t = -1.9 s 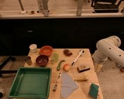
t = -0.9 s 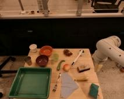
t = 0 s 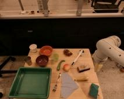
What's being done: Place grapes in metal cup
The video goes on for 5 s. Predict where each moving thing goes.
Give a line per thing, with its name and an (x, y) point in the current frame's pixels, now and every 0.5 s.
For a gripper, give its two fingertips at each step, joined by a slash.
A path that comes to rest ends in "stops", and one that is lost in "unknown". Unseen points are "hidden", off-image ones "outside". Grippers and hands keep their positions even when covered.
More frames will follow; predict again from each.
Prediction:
robot's right gripper: (96, 72)/(92, 58) (96, 72)/(92, 58) (96, 72)/(92, 58) (96, 72)/(92, 58) (96, 72)/(92, 58) (92, 71)/(90, 57) (84, 68)/(84, 55) (77, 65)/(79, 53) (72, 62)/(75, 51) (71, 62)/(75, 51) (70, 61)/(75, 51)

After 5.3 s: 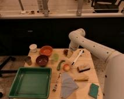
bunch of red grapes: (68, 53) (68, 53) (68, 53) (68, 53) (68, 53) (68, 53) (68, 53) (68, 53) (69, 52) (70, 52) (70, 51)
robot's right gripper: (68, 58)/(74, 50) (65, 56)/(73, 49) (64, 57)/(72, 50) (65, 58)/(73, 52) (65, 58)/(73, 52) (64, 57)/(72, 52) (63, 56)/(70, 51) (64, 56)/(69, 53) (67, 54)/(68, 54) (69, 53)/(69, 52) (69, 51)/(70, 51)

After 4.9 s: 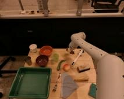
bunch of red grapes: (70, 51) (69, 50) (67, 49) (64, 49) (62, 50) (60, 51) (55, 52) (46, 54) (40, 56) (36, 57) (33, 57)
robot's right gripper: (69, 51)/(70, 51) (68, 50)/(68, 50) (66, 49)/(67, 49) (63, 50)/(64, 49) (61, 51)/(61, 50) (61, 51)/(61, 50) (56, 52)/(56, 51) (45, 54)/(44, 53) (41, 55)/(41, 54) (37, 56)/(37, 55) (33, 57)/(33, 56)

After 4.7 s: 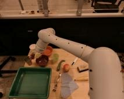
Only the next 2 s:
bunch of red grapes: (34, 57) (33, 57) (30, 57) (27, 57) (24, 57)
robot's right gripper: (35, 56)/(35, 56) (33, 57)/(33, 56) (33, 57)/(33, 56) (28, 56)/(28, 56) (24, 56)/(24, 55)

